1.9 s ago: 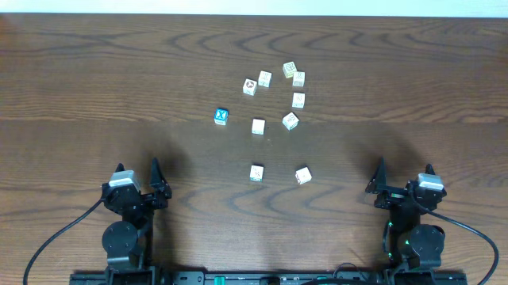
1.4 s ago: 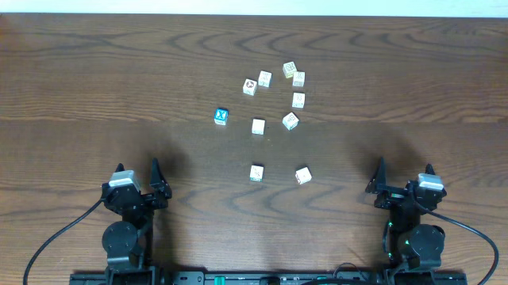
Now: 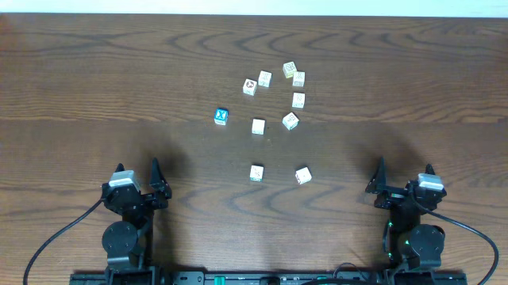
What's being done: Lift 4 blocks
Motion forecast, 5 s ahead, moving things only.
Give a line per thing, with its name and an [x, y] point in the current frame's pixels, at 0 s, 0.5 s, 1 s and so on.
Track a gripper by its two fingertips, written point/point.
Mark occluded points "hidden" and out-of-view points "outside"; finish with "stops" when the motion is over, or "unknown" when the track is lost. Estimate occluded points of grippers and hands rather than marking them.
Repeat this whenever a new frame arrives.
robot's right gripper: [382, 158]/[425, 165] [382, 158]/[425, 165] [382, 158]/[425, 165] [359, 169]/[400, 166] [368, 163]/[413, 162] [355, 128]/[395, 128] [296, 132]/[330, 122] [279, 121]/[309, 107] [278, 126]/[304, 114] [280, 125]/[299, 116] [280, 120]/[297, 112]

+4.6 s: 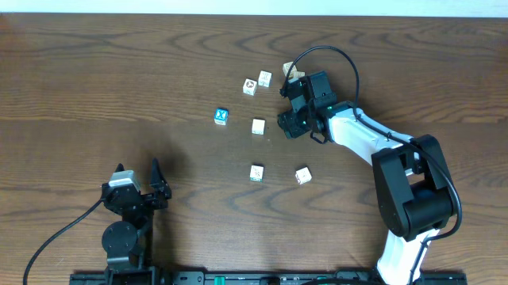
white block with reddish markings: [303, 176] [303, 176] [303, 176] [303, 176] [303, 176] [303, 176] [302, 176] [295, 176] stops
robot's right gripper: [280, 123]/[298, 114] [280, 122]/[298, 115] [288, 121]/[299, 117] [293, 114]/[303, 112] [332, 130]/[342, 129] [334, 162]/[343, 162] [319, 181]/[328, 182] [300, 174]/[310, 173] [301, 173]/[312, 172] [295, 151]/[315, 148] [285, 113]/[316, 109]

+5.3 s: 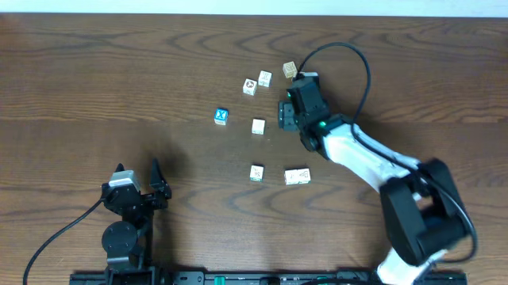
robot's right gripper: [284, 107]/[311, 107] [293, 101]/[313, 105] [298, 99]/[312, 101] [294, 98]/[313, 101] [300, 94]/[312, 96] [304, 98]/[314, 99] [336, 111]/[348, 112] [341, 154]/[351, 155] [329, 183]/[337, 184] [313, 181]/[322, 180] [313, 178]/[324, 177]

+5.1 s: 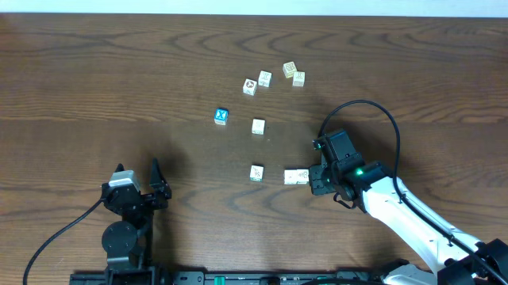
robot's right gripper: [314, 177]/[324, 176] [314, 177]/[325, 176] [313, 177]/[325, 176] [321, 174]/[328, 173] [334, 186]/[335, 186] [328, 190]/[330, 190] [325, 190]/[326, 190] [321, 187]/[321, 187] [317, 185]/[317, 185] [316, 183]/[316, 183] [321, 174]/[322, 174]

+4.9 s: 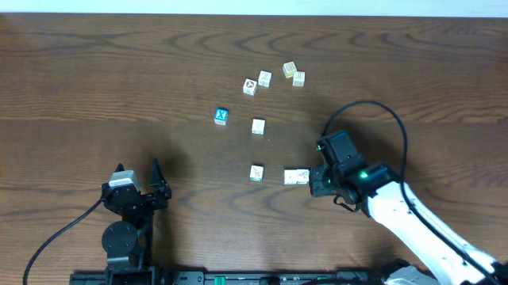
robot's left gripper: [126, 162]/[157, 159] [126, 162]/[157, 159] [121, 162]/[153, 158] [122, 137]/[156, 135] [174, 132]/[193, 129] [231, 167]/[248, 172] [232, 165]/[239, 166] [244, 168]/[245, 168] [252, 167]/[253, 167] [252, 170]/[253, 170] [253, 173]/[255, 173]
robot's right gripper: [319, 180]/[319, 180] [319, 163]/[321, 163] [340, 136]/[351, 136] [378, 138]/[397, 141] [372, 144]/[390, 147] [356, 166]/[365, 168] [360, 165]/[364, 166] stops

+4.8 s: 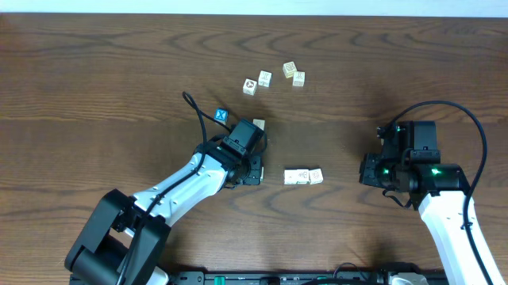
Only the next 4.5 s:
white block with green side: [256, 173] [261, 174] [266, 174] [268, 175] [271, 175] stops
robot's left gripper: [253, 172]/[254, 172] [255, 174]/[256, 174] [266, 179]/[267, 179] [260, 176]/[261, 176] [261, 170]/[263, 170] [263, 171]/[265, 172] [269, 167]/[270, 168] [264, 170]/[266, 170] [260, 168]/[261, 168] [268, 169]/[269, 169]

